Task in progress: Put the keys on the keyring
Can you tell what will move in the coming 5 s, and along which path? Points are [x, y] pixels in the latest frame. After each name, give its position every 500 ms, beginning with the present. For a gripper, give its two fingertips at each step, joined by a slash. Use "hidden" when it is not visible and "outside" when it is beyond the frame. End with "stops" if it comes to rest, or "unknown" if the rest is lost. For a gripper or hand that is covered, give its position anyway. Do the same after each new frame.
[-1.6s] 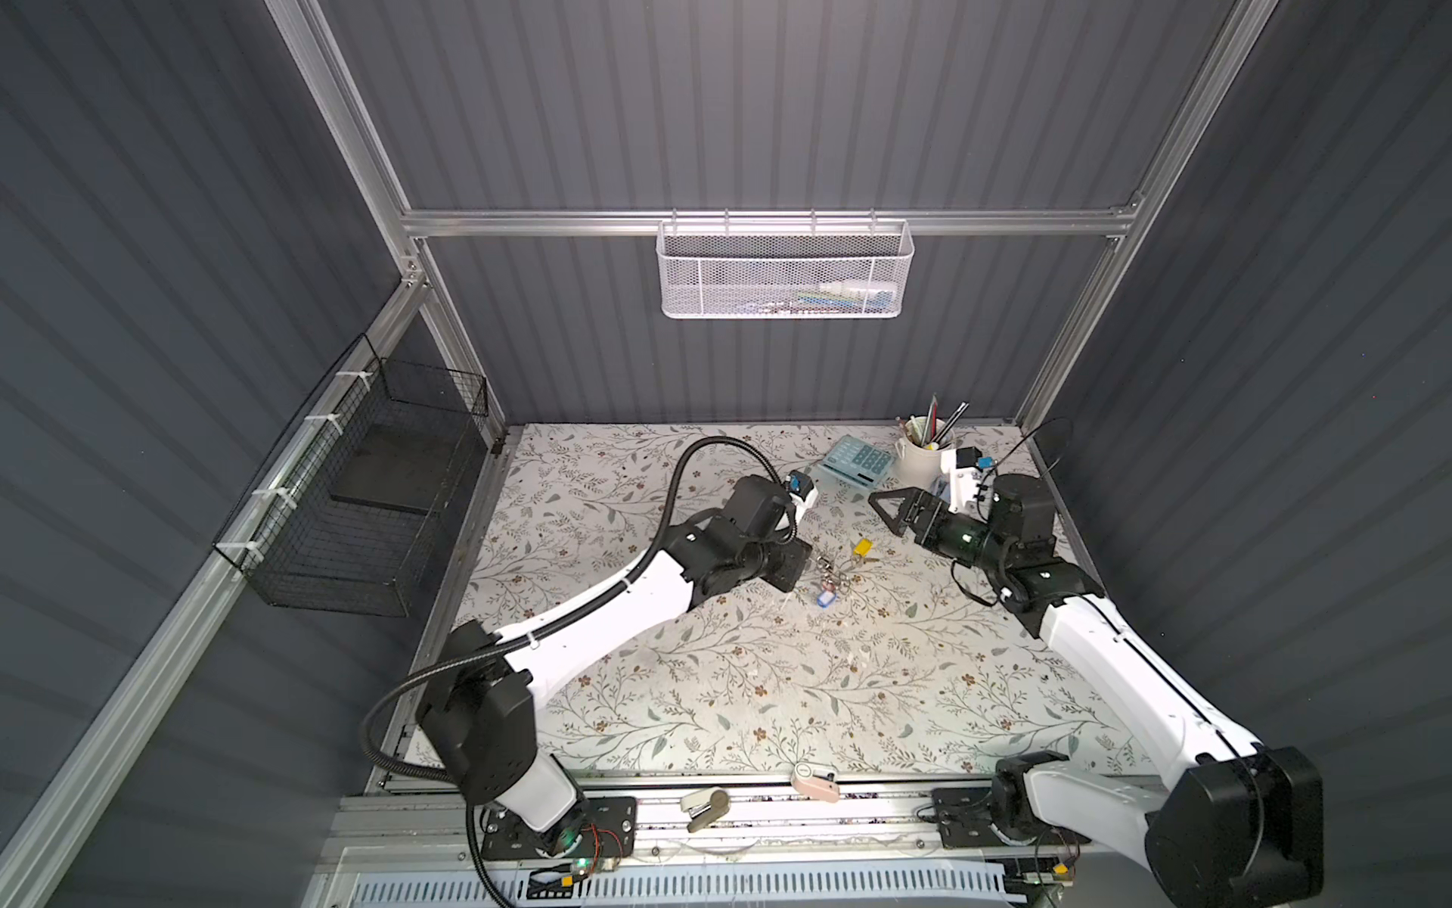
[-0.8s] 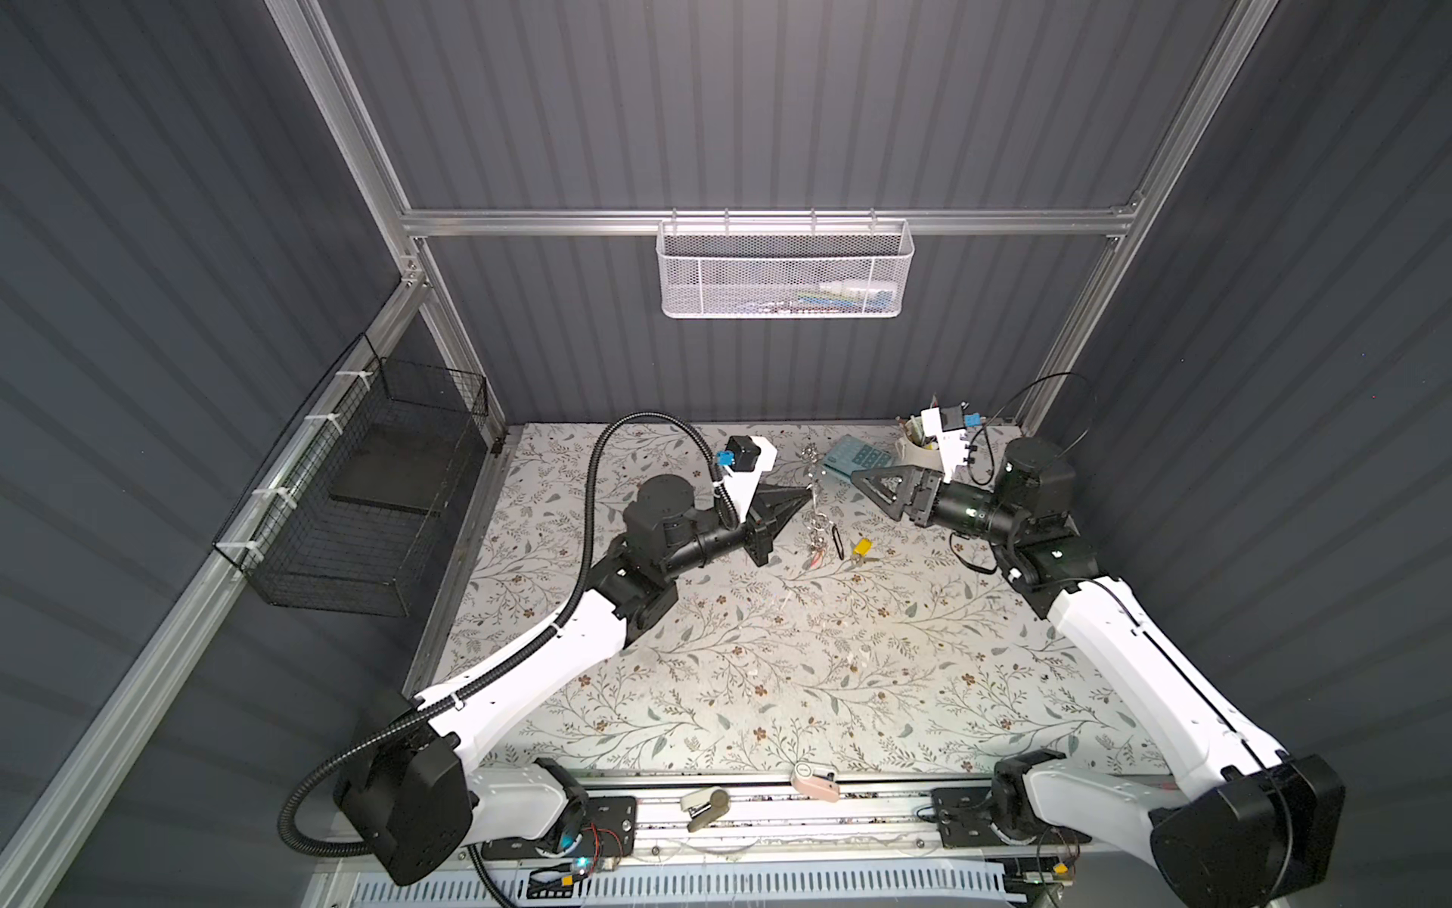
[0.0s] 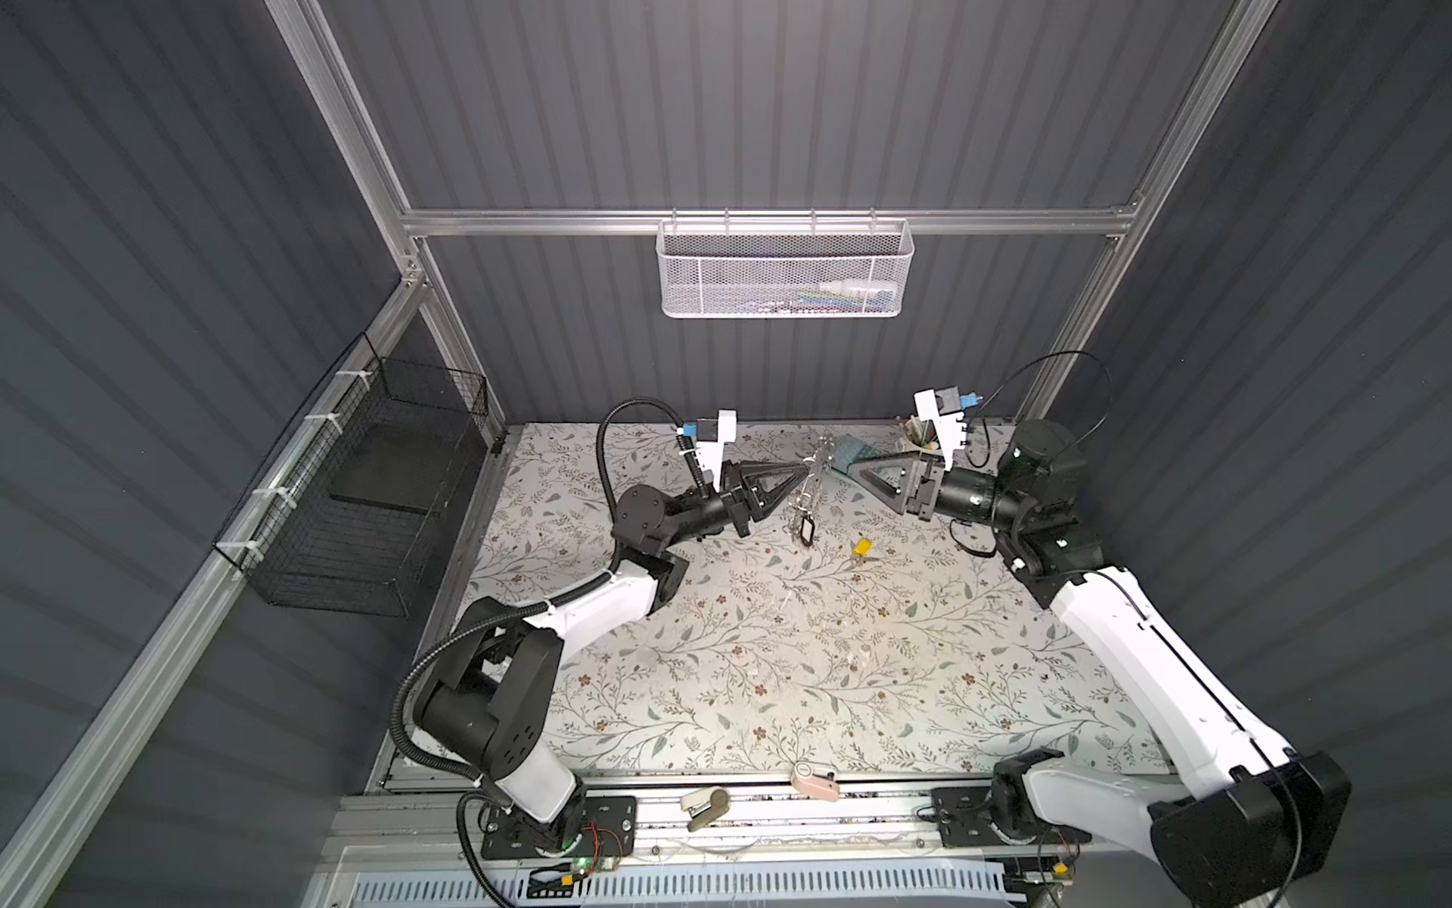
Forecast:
metal keyring with tagged keys: [810, 488] [806, 520] [806, 542] [811, 540] [808, 532] [805, 529] [805, 545] [800, 560] [797, 570] [799, 579] [806, 581]
robot's left gripper: [806, 470]/[806, 470] [811, 483]/[811, 483] [812, 487]/[812, 487] [812, 486]/[812, 487] [811, 486]/[811, 486] [812, 488]/[812, 488] [801, 498]/[805, 507] [776, 491]/[782, 513] [789, 497]/[789, 516] [812, 527]/[811, 539] [813, 535]/[813, 535]
robot's right gripper: [847, 472]/[853, 467] [830, 490]/[835, 483] [821, 491]/[825, 486] [817, 492]/[818, 490] [813, 491]/[813, 491] [814, 491]/[814, 491] [816, 500]/[816, 500] [813, 522]/[813, 522] [812, 530]/[812, 530] stops

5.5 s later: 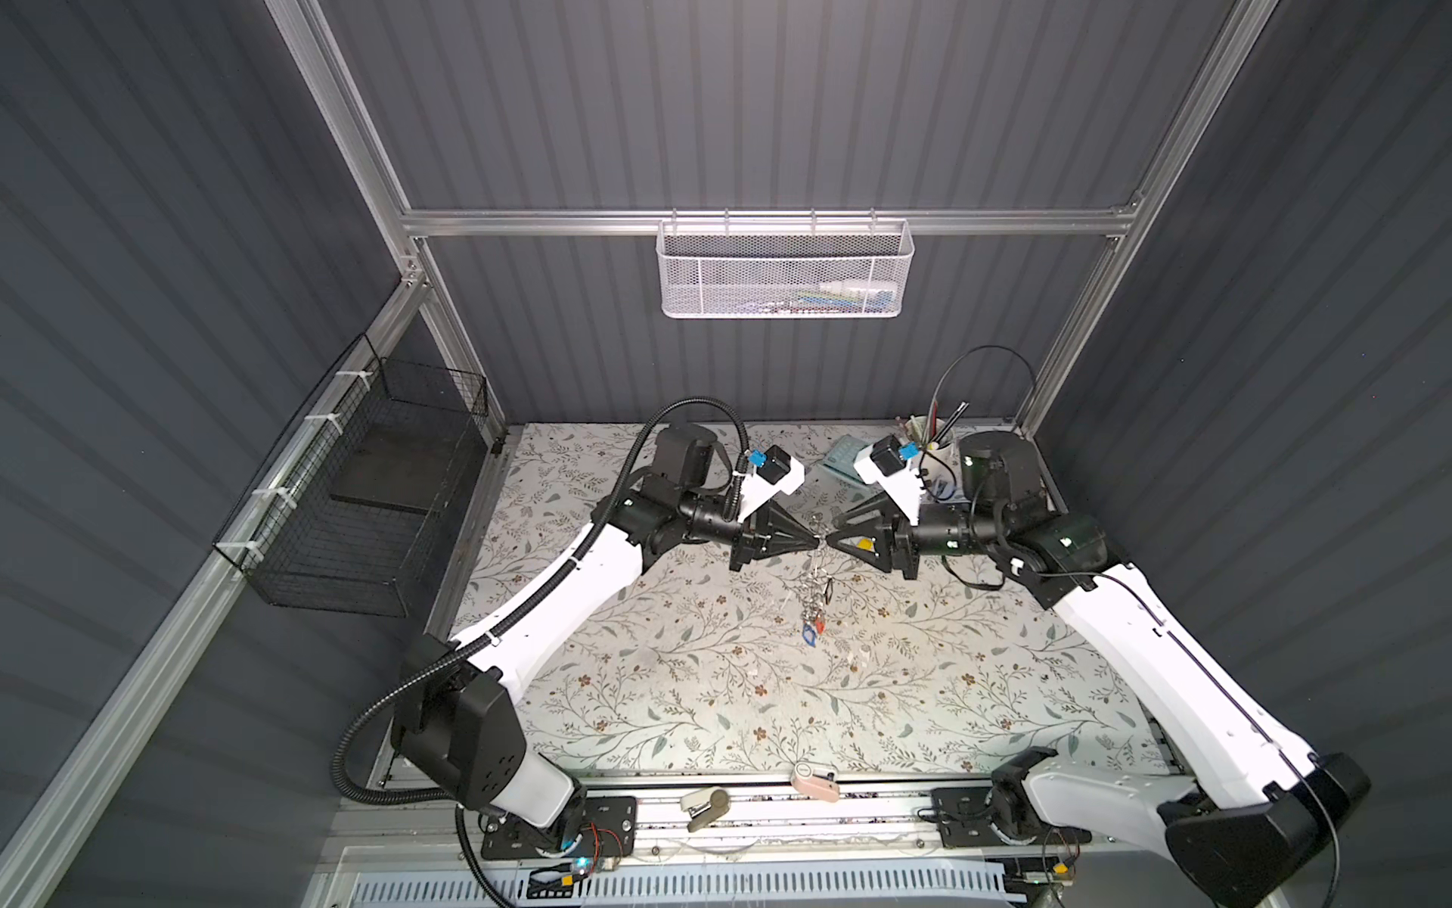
robot's left gripper: [816, 541]/[816, 542] [819, 521]/[819, 522] [819, 517]/[819, 518] [819, 518]/[819, 519] [820, 519]/[820, 519] [820, 518]/[821, 521] [798, 514]/[803, 526] [790, 510]/[791, 530] [799, 527]/[799, 544] [811, 539]/[811, 544] [810, 542]/[809, 549]

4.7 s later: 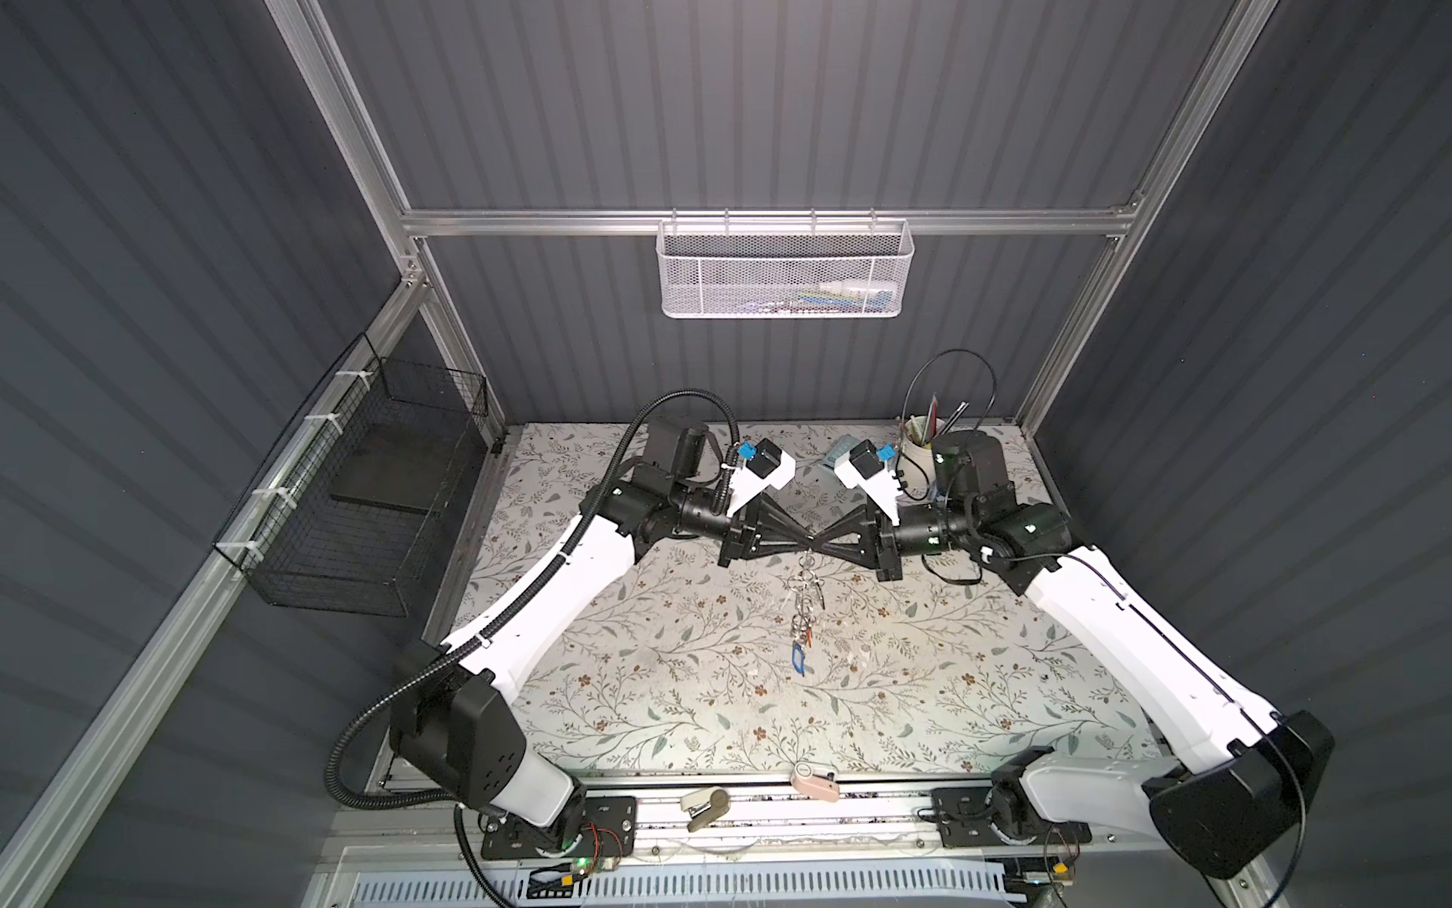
robot's right gripper: [810, 543]/[810, 543] [810, 542]/[810, 542] [809, 544]/[811, 536] [819, 537]/[822, 518] [817, 534]/[819, 521] [816, 529]/[816, 526] [816, 527]/[816, 527] [815, 531]/[815, 531] [814, 534]/[814, 534] [814, 538]/[814, 537] [827, 526]/[831, 508]

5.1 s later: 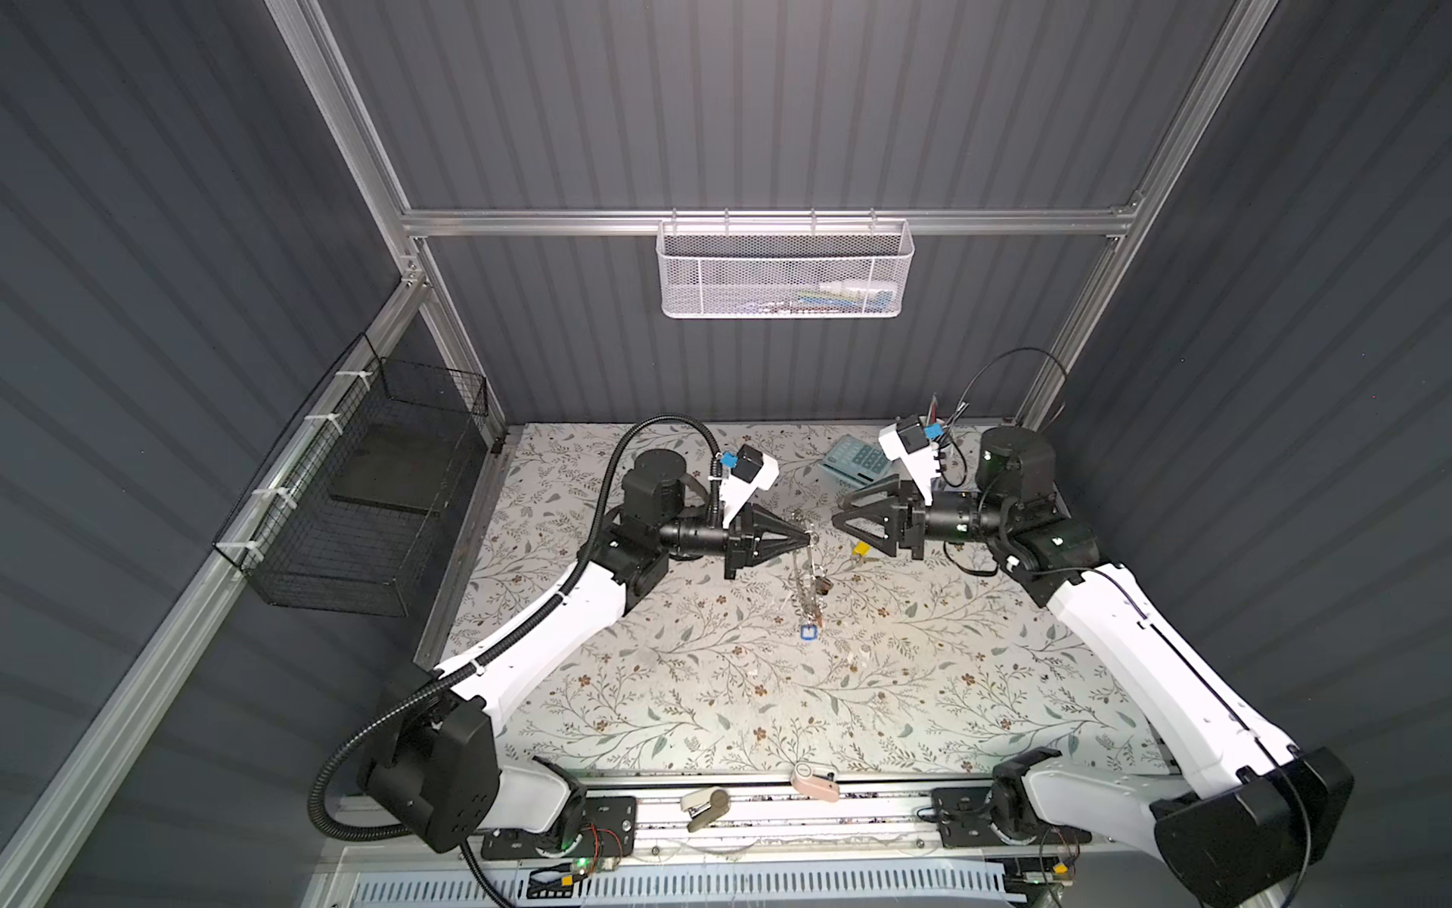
metal keyring with tagged keys: [805, 572] [805, 568] [802, 562] [794, 544] [793, 545] [796, 552] [790, 559] [782, 566] stops
robot's left gripper: [809, 540]/[809, 540] [807, 541]/[807, 541] [806, 530]/[806, 531] [799, 505]/[799, 505] [795, 507]/[795, 508] [789, 508]/[790, 508] [780, 512]/[780, 512] [777, 528]/[777, 528] stops
robot's right gripper: [832, 521]/[836, 505] [833, 517]/[839, 504] [825, 521]/[829, 510] [828, 503]/[831, 499] [812, 503]/[814, 500] [843, 487]/[854, 485] [885, 535]/[906, 540] [860, 553]/[875, 559] [856, 553]/[868, 558] stops

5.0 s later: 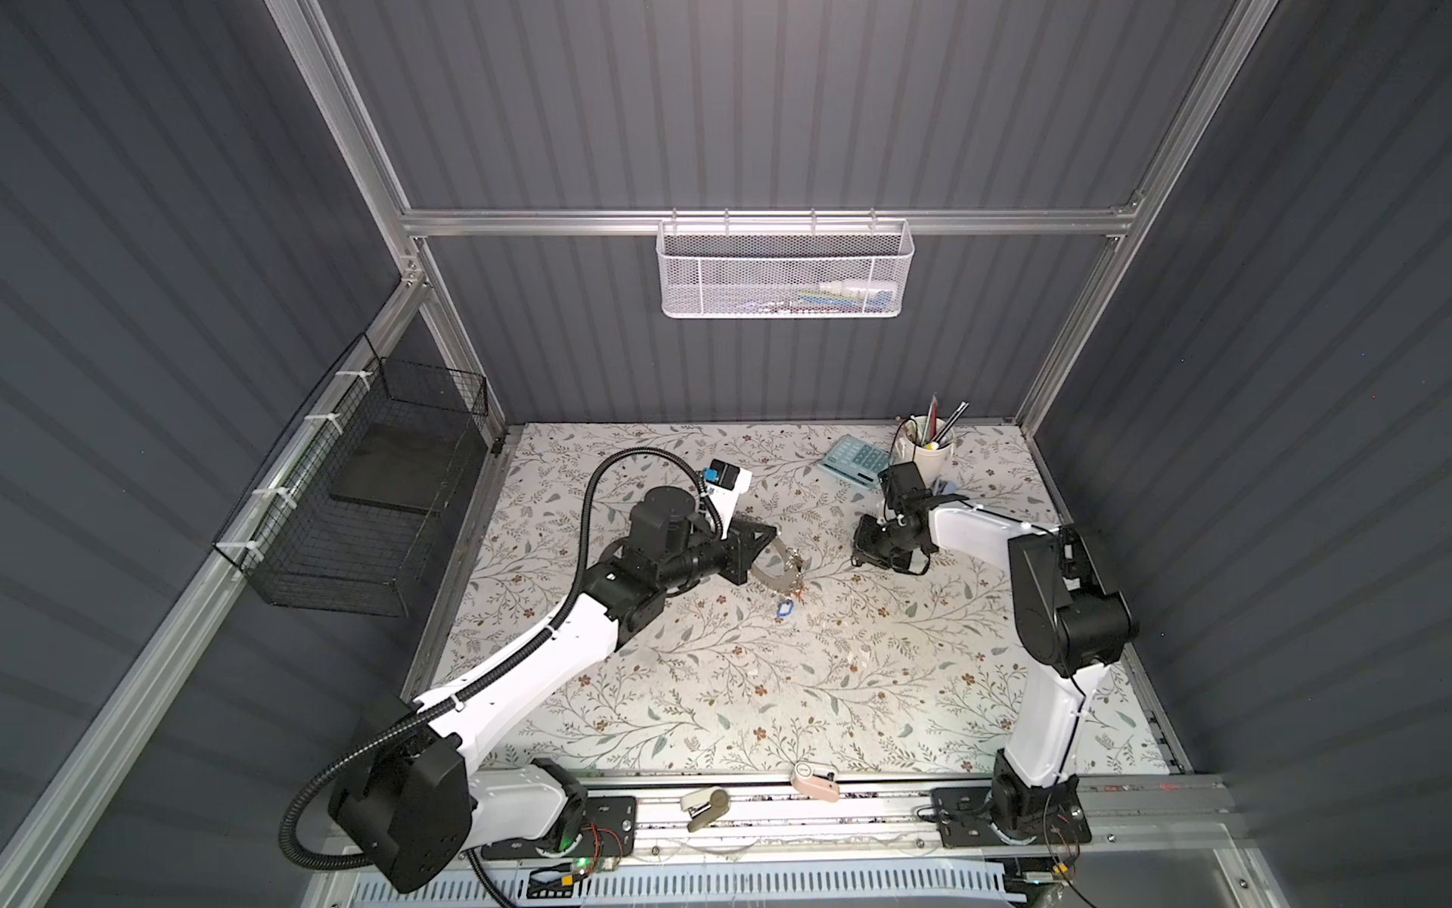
yellow-tagged key: [858, 554] [858, 552] [851, 543] [840, 523] [816, 536] [806, 543] [802, 545] [798, 545] [794, 541] [799, 536] [812, 533]
robot's left gripper: [775, 533]/[776, 533] [775, 533]/[776, 533] [774, 537]/[774, 537] [781, 532]/[781, 532] [789, 539]/[790, 539] [789, 539]/[790, 539] [794, 543]/[794, 543] [792, 541]/[793, 541] [788, 537]/[788, 538] [791, 518]/[792, 519] [806, 520]/[806, 520]
robot's right gripper: [854, 550]/[860, 553] [856, 551]/[857, 551] [855, 533]/[855, 533] [846, 513]/[846, 513] [823, 524]/[823, 524] [812, 534]/[812, 534] [807, 534]/[807, 534] [805, 533]/[805, 533] [799, 535]/[799, 535] [810, 509]/[812, 508] [838, 494]/[843, 487]

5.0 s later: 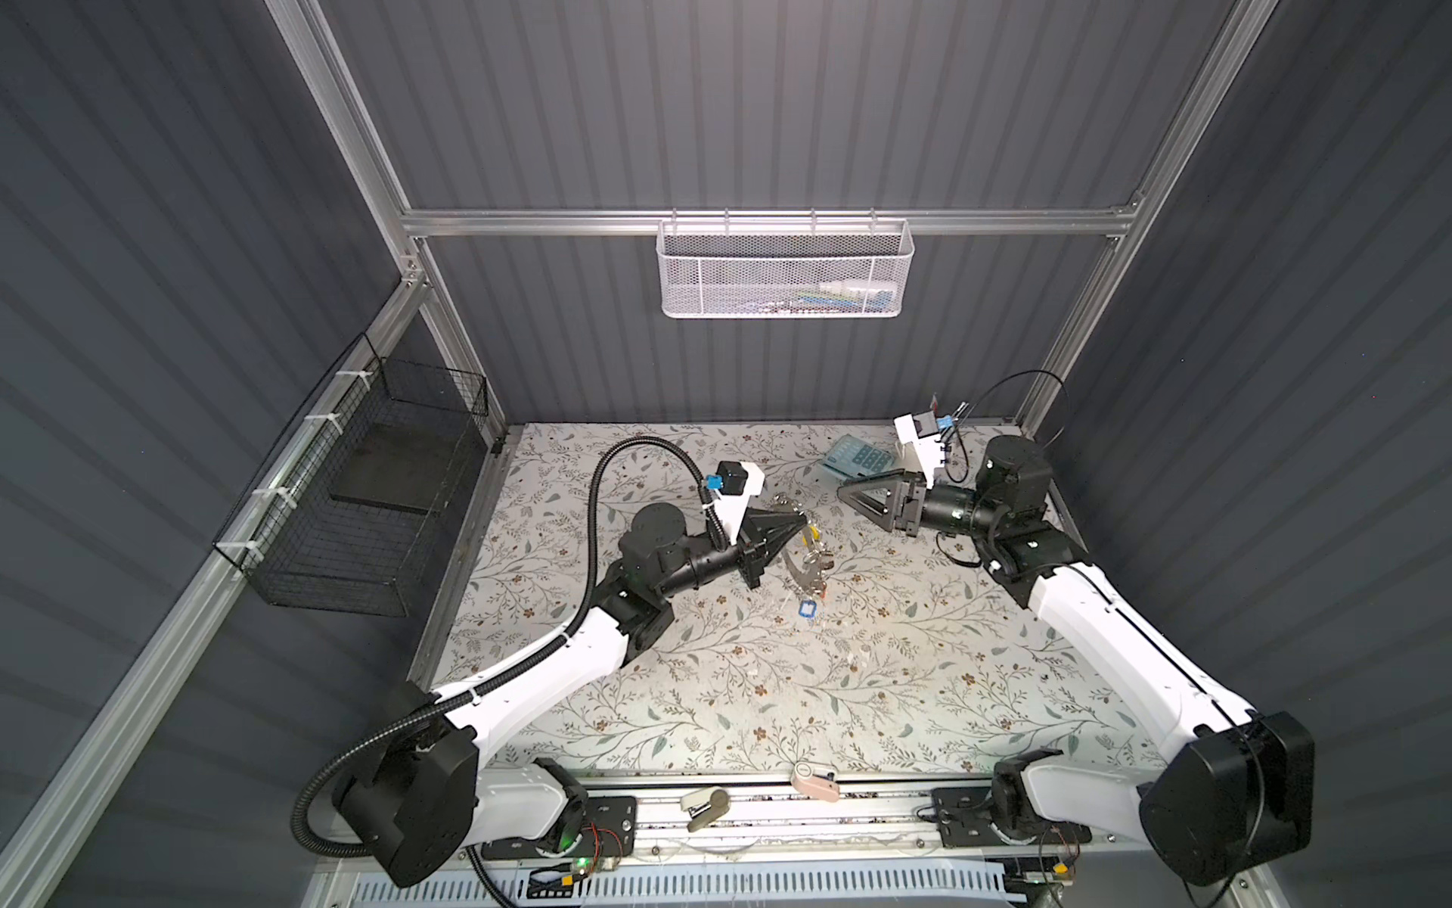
robot's left gripper: [806, 520]/[806, 520] [815, 519]/[816, 520] [816, 518]/[816, 519] [815, 513]/[815, 513] [815, 513]/[815, 513] [815, 512]/[815, 512] [815, 512]/[815, 512] [805, 506]/[809, 510] [761, 482]/[776, 495] [779, 475]/[785, 500] [808, 518]/[810, 535]
robot's right gripper: [838, 494]/[843, 487] [818, 509]/[821, 498] [817, 516]/[818, 509] [819, 519]/[819, 515] [817, 516]/[817, 513] [816, 513]/[816, 513] [816, 514]/[816, 513] [816, 517]/[816, 517] stops

